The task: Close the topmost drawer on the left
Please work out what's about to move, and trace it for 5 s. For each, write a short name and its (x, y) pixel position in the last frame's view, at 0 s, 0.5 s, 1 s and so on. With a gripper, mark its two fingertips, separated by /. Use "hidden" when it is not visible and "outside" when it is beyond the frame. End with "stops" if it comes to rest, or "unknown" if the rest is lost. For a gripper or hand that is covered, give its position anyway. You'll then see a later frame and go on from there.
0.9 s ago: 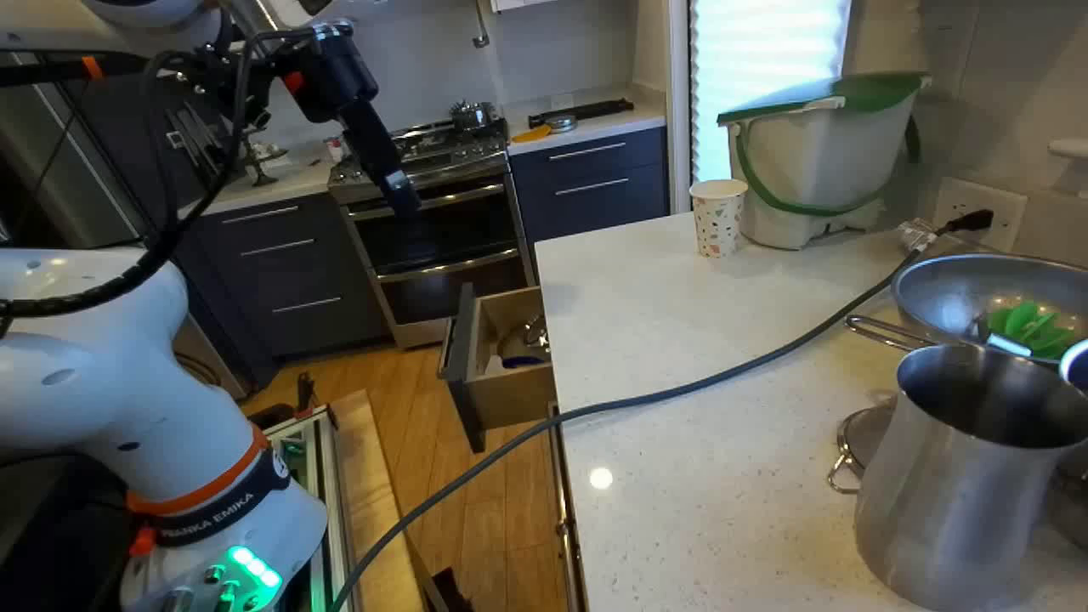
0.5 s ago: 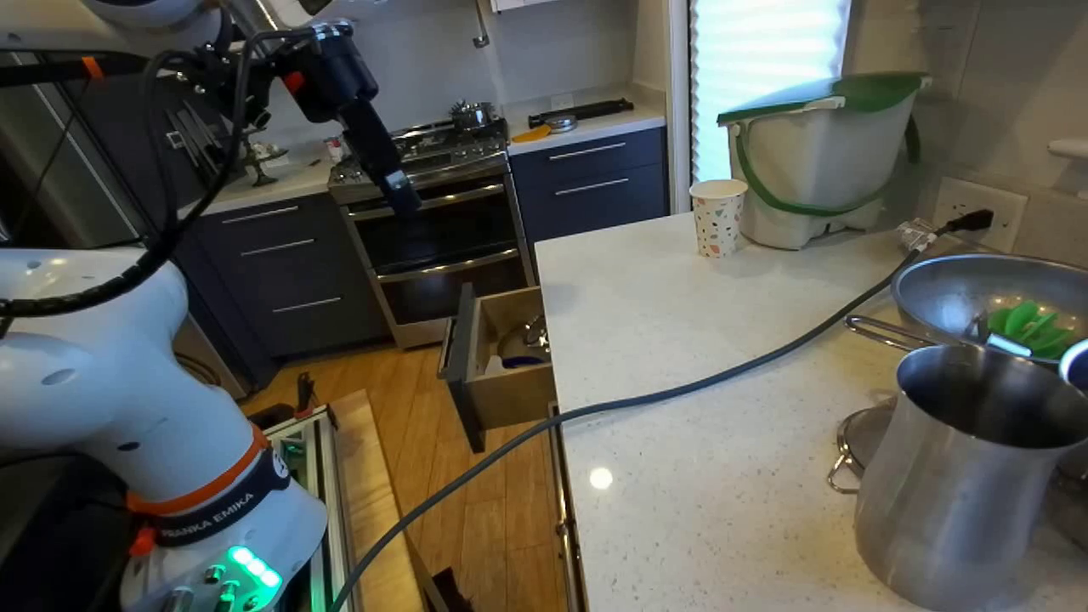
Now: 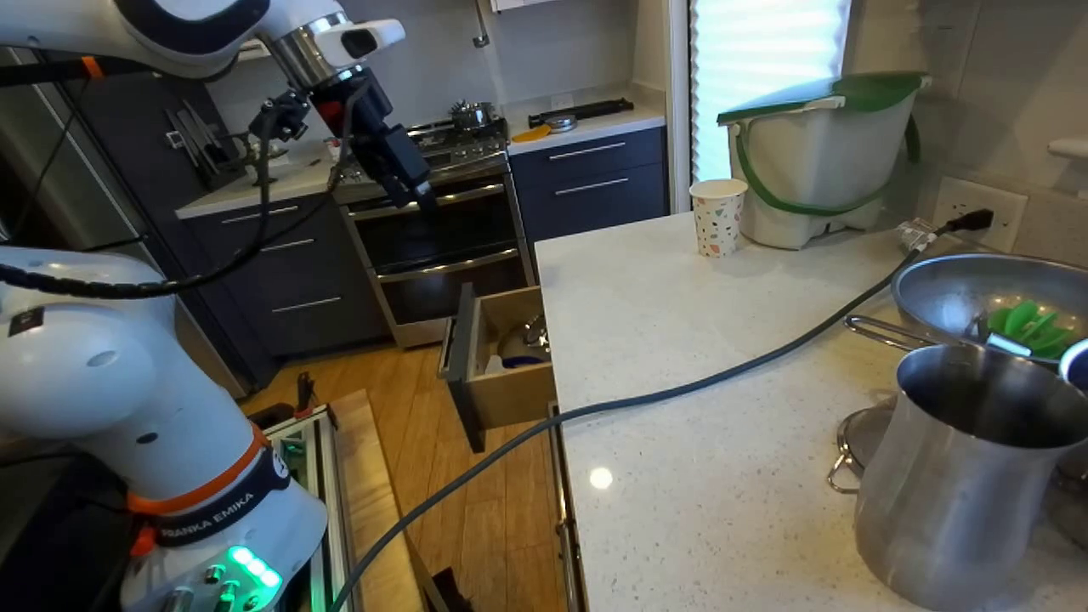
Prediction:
dark gray wooden drawer with metal handle: (507, 357) (507, 357) (507, 357) (507, 357) (507, 357) (507, 357) (507, 357) (507, 357) (513, 355) (521, 353) (539, 351)
gripper: (435, 212)/(410, 208) (433, 257)/(396, 251) (434, 287)/(392, 281) (432, 287)/(389, 283) (431, 300)/(387, 297) (447, 308)/(402, 313) (468, 308)/(426, 317) (491, 308)/(450, 324) (501, 305)/(463, 326) (507, 303)/(471, 326) (527, 304)/(491, 329)

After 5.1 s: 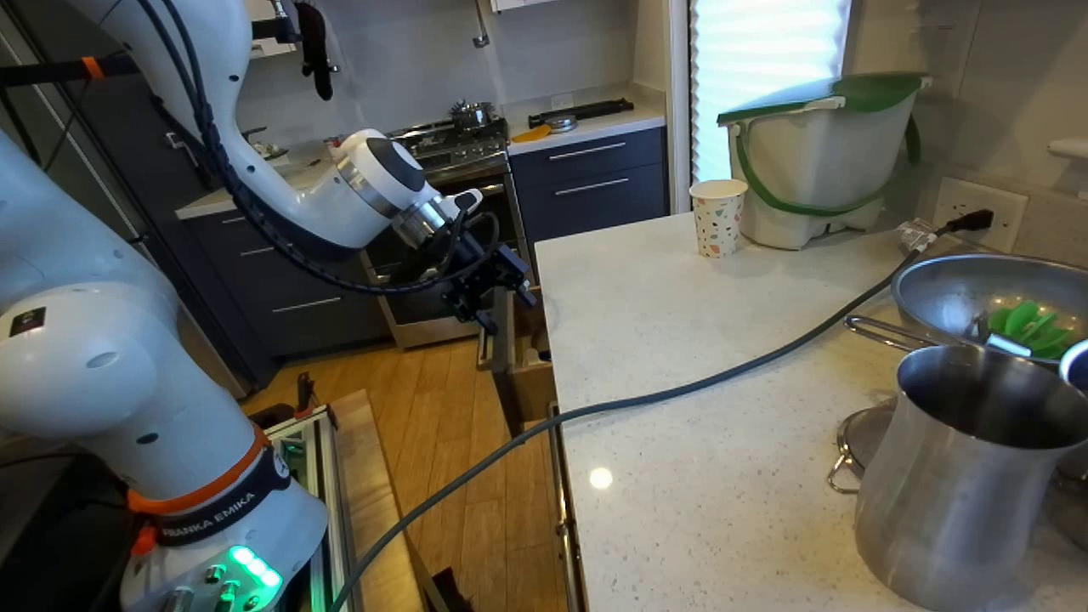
dark gray wooden drawer with metal handle: (544, 350) (547, 350) (549, 349) (551, 348) (551, 348) (551, 348) (564, 347) (580, 343) stops
gripper: (533, 305)/(497, 331) (549, 295)/(515, 323) (549, 292)/(515, 316) (537, 293)/(502, 314) (526, 299)/(491, 319) (532, 298)/(498, 324) (545, 287)/(515, 319) (560, 287)/(532, 319) (561, 282)/(534, 312) (541, 274)/(518, 287) (507, 255)/(492, 252)

